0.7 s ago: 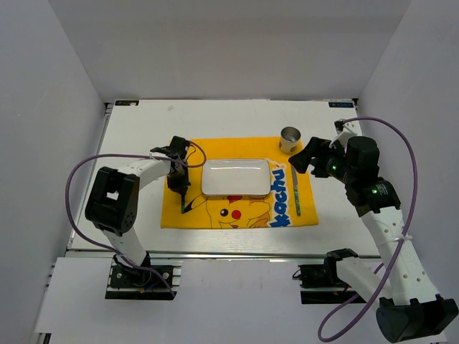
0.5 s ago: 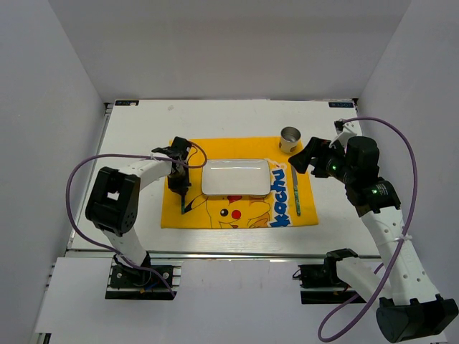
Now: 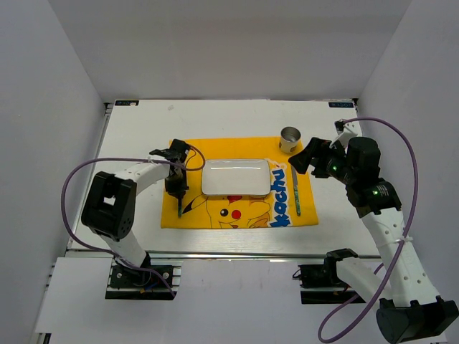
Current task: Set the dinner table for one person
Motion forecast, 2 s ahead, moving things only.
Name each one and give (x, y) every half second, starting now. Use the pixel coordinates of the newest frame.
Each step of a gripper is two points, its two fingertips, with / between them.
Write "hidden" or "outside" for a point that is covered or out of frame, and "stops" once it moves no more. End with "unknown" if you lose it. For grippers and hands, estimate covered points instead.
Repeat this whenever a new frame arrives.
robot's left gripper: (180, 197)/(181, 197) (181, 200)/(182, 200) (168, 198)/(190, 196) (135, 175)/(161, 166) (104, 184)/(130, 171)
robot's right gripper: (290, 158)/(309, 160) (290, 159)/(309, 161) (290, 159)/(309, 161) (321, 159)/(347, 162) (346, 183)/(375, 188)

